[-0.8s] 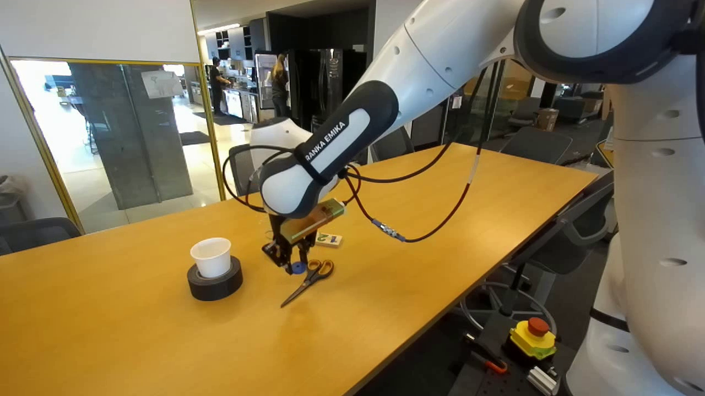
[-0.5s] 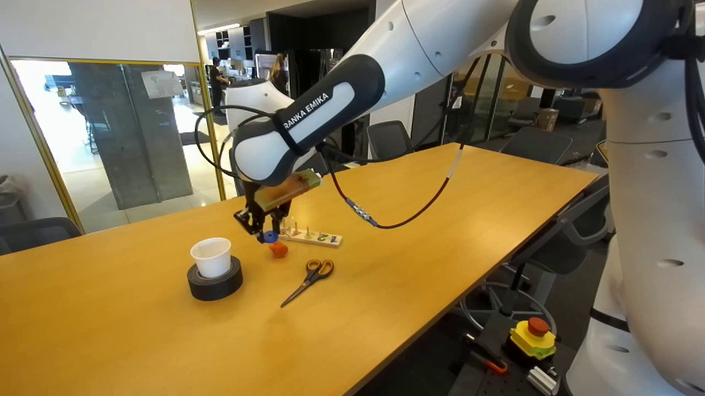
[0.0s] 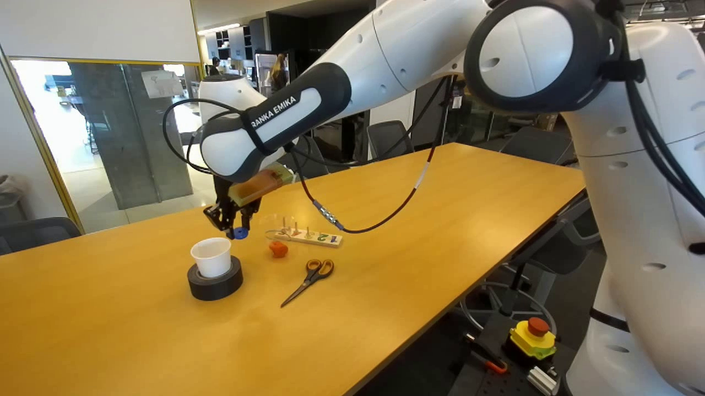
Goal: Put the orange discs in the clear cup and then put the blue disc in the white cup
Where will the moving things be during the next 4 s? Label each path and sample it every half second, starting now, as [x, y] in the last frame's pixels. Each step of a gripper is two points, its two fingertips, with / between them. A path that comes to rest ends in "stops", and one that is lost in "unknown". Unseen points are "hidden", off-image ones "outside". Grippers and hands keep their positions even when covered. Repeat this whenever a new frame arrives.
blue disc: [240, 233] [223, 236] [215, 244] hidden hidden hidden hidden hidden hidden
gripper: [246, 228]/[232, 236] [228, 232]/[215, 240] [220, 236]/[205, 245] [239, 223]/[211, 239] [280, 199]/[257, 216] [327, 194]/[307, 212] [387, 205]/[368, 222] [449, 205]/[427, 218] [476, 196]/[449, 207]

